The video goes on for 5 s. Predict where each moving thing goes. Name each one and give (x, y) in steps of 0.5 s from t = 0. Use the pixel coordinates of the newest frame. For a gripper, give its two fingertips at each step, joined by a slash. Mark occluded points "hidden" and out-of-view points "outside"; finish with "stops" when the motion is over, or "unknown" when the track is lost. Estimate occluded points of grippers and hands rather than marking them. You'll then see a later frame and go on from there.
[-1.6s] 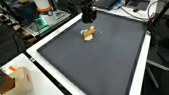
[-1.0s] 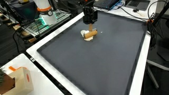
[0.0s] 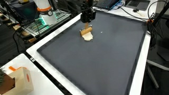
wooden dough roller: (86, 29) (84, 28) (82, 27) (81, 27) (80, 23) (81, 17) (81, 11) (81, 10) (81, 11) (80, 18) (78, 25)
gripper: (89, 23)/(86, 20) (87, 23)/(83, 19) (86, 22)/(83, 19) (84, 23)/(81, 19) (83, 17)/(80, 13) (81, 8)/(81, 3) (78, 1)/outside outside outside (78, 6)/(83, 4) (73, 13)/(79, 13)

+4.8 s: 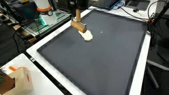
wooden dough roller: (78, 23) (76, 28) (74, 32) (72, 36) (72, 37) (73, 37) (75, 38) (79, 38) (81, 36) (84, 29) (88, 21)
gripper: (75, 10)/(81, 10) (72, 17)/(79, 17) (72, 22)/(79, 23) (73, 24)/(79, 26) (74, 25)/(79, 28) (75, 26)/(80, 29) (77, 27)/(82, 29) (81, 28)/(85, 29) (82, 26)/(86, 27) (83, 20)/(88, 19) (86, 14)/(90, 11)

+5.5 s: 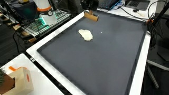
wooden dough roller: (91, 16) (91, 16) (92, 17) (92, 18) (92, 19) (92, 20) (92, 21) (90, 20) (89, 20) (88, 19) (87, 16)
gripper: (88, 11)/(92, 6) (88, 13)/(91, 8) (88, 16)/(91, 10) (88, 18)/(91, 13) (88, 20)/(91, 14) (88, 21)/(90, 16) (87, 21)/(91, 16) (87, 21)/(91, 16) (84, 19)/(88, 14) (83, 11)/(88, 7) (81, 5)/(87, 2)

